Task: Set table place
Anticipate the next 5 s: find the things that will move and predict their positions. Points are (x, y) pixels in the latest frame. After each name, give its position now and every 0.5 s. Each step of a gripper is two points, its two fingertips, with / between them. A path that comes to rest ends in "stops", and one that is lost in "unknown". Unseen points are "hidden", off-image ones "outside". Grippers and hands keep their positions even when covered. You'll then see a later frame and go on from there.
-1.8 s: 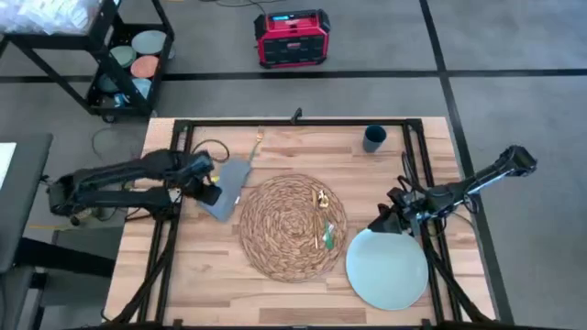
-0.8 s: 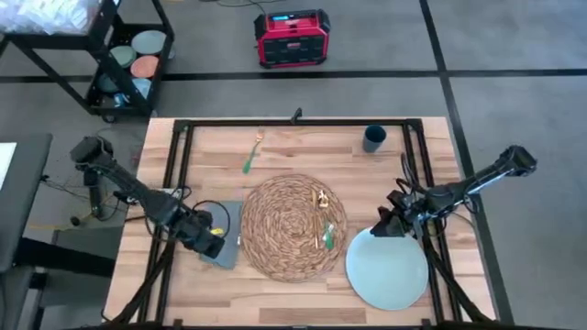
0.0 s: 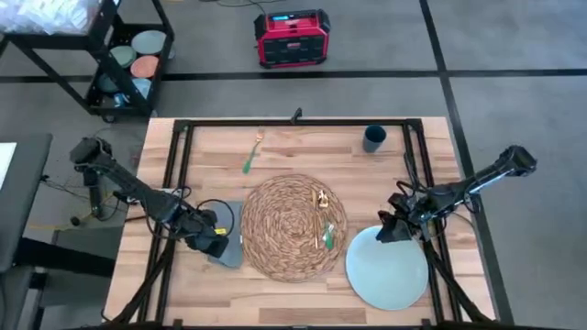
gold fork with green handle: (253, 151) (253, 151) (253, 151) (253, 151) (253, 151) (253, 151) (251, 151) (248, 150) (247, 148) (244, 151) (239, 156)
left gripper: (211, 244)/(213, 249) (209, 210)/(211, 219) (229, 164)/(236, 173) (249, 140)/(262, 148) (257, 137)/(270, 144) (252, 140)/(265, 146) (251, 143)/(259, 147) (251, 143)/(254, 145) (249, 141)/(253, 144) (247, 144)/(251, 147) (243, 149)/(246, 152)
right gripper: (376, 238)/(380, 241) (373, 237)/(376, 240) (365, 227)/(369, 230) (364, 224)/(367, 227) (366, 228)/(370, 231) stops

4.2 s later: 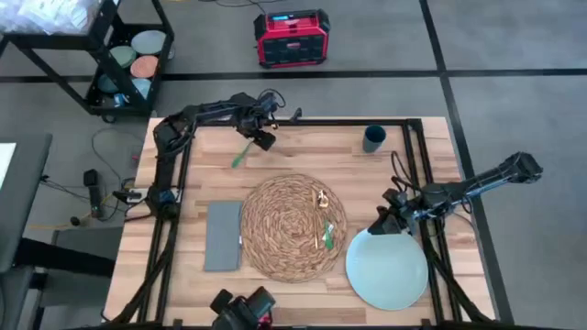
gold fork with green handle: (247, 148) (242, 153) (238, 158) (227, 186) (223, 223) (227, 237) stops
left gripper: (249, 141)/(253, 144) (246, 146)/(249, 149) (242, 151)/(245, 154) (228, 180)/(232, 182) (222, 213)/(226, 214) (226, 229)/(229, 230) (224, 229)/(232, 230) (225, 225)/(238, 228) (221, 193)/(228, 201) stops
right gripper: (367, 230)/(371, 233) (367, 230)/(371, 233) (367, 230)/(371, 233) (369, 234)/(372, 237) (370, 235)/(373, 237) (371, 236)/(374, 238) (374, 241)/(379, 244) (369, 237)/(373, 239) (395, 216)/(404, 224) stops

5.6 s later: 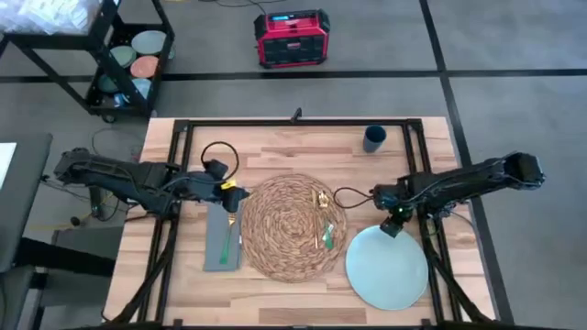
light blue plate: (387, 268) (368, 260) (335, 247) (300, 231) (284, 220) (281, 215) (282, 221) (280, 227) stops
left gripper: (219, 197)/(227, 204) (219, 197)/(227, 204) (210, 197)/(217, 204) (193, 193)/(201, 200) (185, 191)/(192, 198) stops
right gripper: (393, 228)/(397, 231) (386, 222)/(389, 225) (356, 211)/(359, 214) (318, 195)/(321, 198) (302, 185)/(305, 188) (298, 180)/(301, 183) (299, 184)/(302, 188) (305, 175)/(310, 181) (331, 146)/(340, 151) (355, 129)/(367, 132) (366, 129)/(377, 132)

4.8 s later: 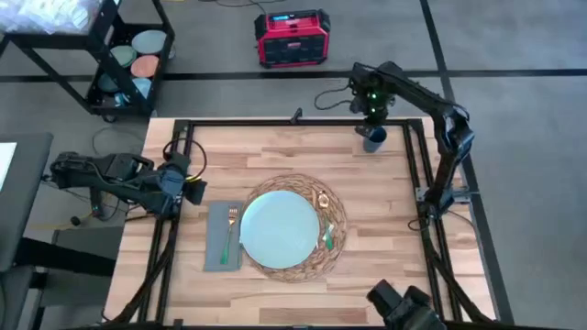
dark blue cup: (373, 138) (373, 138) (370, 143) (358, 158) (345, 172) stops
left gripper: (182, 192)/(190, 199) (182, 192)/(190, 199) (182, 192)/(190, 199) (184, 192)/(192, 200) (187, 193)/(194, 201) (190, 193)/(197, 200) (205, 190)/(208, 198) (216, 191)/(220, 197) (214, 187)/(218, 194) (212, 184)/(217, 190) (212, 183)/(216, 189)
right gripper: (365, 128)/(378, 131) (368, 130)/(376, 132) (366, 136)/(371, 138) (354, 151)/(359, 153) (342, 166)/(347, 167) (341, 164)/(352, 169) (357, 167)/(366, 173) (359, 195)/(361, 201) (363, 195)/(364, 201) (366, 195)/(367, 201) (367, 193)/(368, 198)

